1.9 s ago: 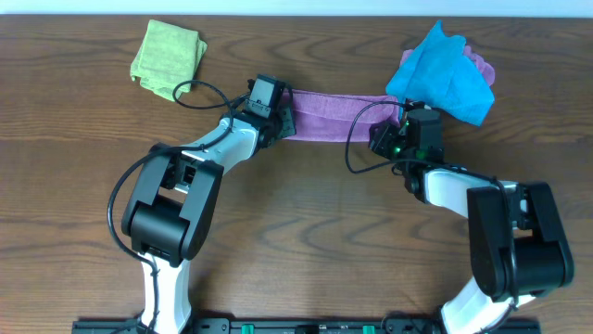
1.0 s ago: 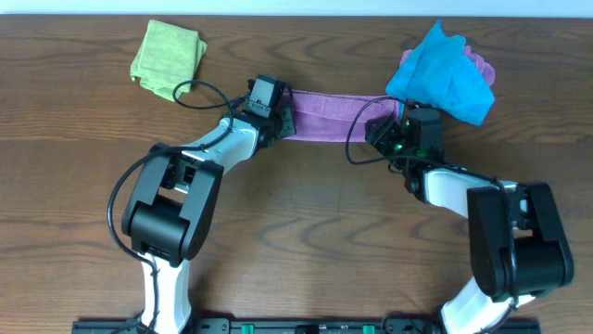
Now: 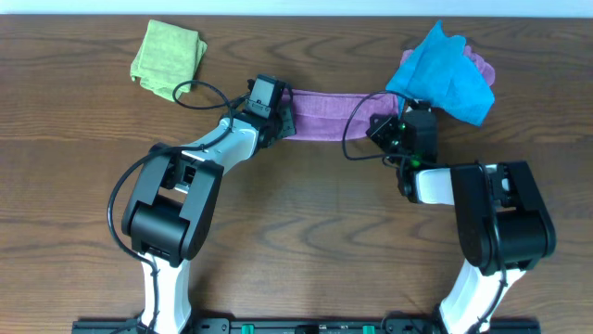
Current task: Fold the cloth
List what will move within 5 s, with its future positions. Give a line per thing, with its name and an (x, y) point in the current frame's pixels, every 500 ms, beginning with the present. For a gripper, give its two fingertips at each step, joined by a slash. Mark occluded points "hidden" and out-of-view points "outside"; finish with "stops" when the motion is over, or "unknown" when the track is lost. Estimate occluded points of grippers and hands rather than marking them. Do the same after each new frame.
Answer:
purple cloth: (334, 116) (332, 111) (318, 111) (306, 112) (301, 113) (298, 113) (295, 113) stops
robot's left gripper: (284, 123)/(284, 123) (284, 123)/(284, 123) (284, 123)/(284, 123) (282, 122)/(283, 122) (260, 98)/(260, 98) (232, 87)/(233, 86) (230, 85)/(231, 85) (229, 83)/(230, 82) (215, 76)/(216, 76) stops
robot's right gripper: (373, 117)/(373, 117) (368, 103)/(368, 103) (343, 107)/(343, 107) (322, 97)/(322, 97) (307, 105)/(307, 105) (298, 111)/(298, 111) (280, 109)/(293, 108) (255, 117)/(279, 113) (238, 125)/(265, 117) (267, 94)/(295, 91) (255, 113)/(281, 110)

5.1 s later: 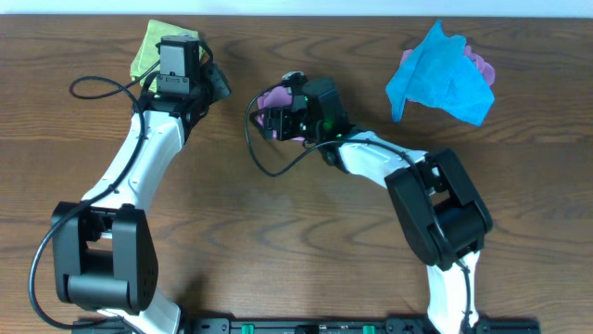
purple cloth: (293, 113) (293, 113) (293, 113) (293, 113) (293, 113) (293, 113) (293, 113) (302, 108) (310, 100) (311, 109) (262, 65)
robot's left gripper: (215, 78)/(215, 78) (213, 78)/(214, 78) (172, 98)/(203, 76) (188, 120)/(219, 93) (207, 150)/(233, 121) (243, 155)/(262, 128) (273, 141)/(287, 116) (281, 128)/(292, 109) (289, 111)/(293, 107) (291, 112)/(291, 112) (245, 78)/(245, 78)
robot's right gripper: (249, 117)/(276, 113) (242, 127)/(269, 122) (297, 121)/(332, 109) (377, 182)/(418, 165) (390, 234)/(433, 223) stops

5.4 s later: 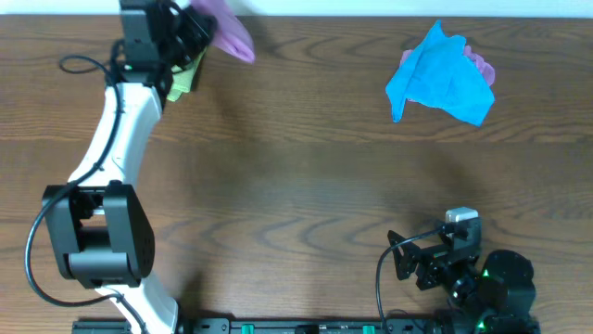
purple cloth: (221, 28) (189, 11) (174, 20) (174, 41) (165, 55) (162, 59) (162, 61) stops
robot's left gripper: (212, 20)/(213, 19) outside (165, 13)/(165, 12) (163, 41)/(164, 40) (138, 60)/(139, 59) (126, 69)/(146, 55) (122, 28)/(124, 27) (150, 36)/(151, 36) (150, 42)/(150, 42) (143, 40)/(148, 36) (104, 45)/(146, 22)

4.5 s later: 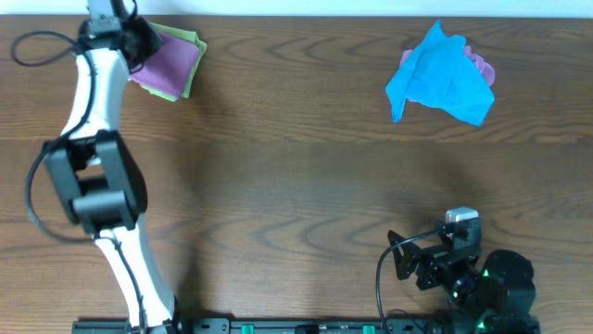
robot's left gripper: (145, 42)/(149, 39) (104, 44)/(146, 21) (121, 114)/(166, 95) (136, 143)/(182, 129) (139, 206)/(183, 194) (146, 231)/(191, 224) (149, 245)/(195, 246) stops
robot's right gripper: (391, 234)/(433, 224) (391, 234)/(433, 224) (391, 234)/(433, 224) (391, 234)/(433, 224) (391, 234)/(433, 224) (391, 234)/(433, 224) (391, 234)/(433, 224) (391, 234)/(433, 224) (391, 234)/(433, 224) (399, 233)/(443, 229) (404, 239)/(450, 233)

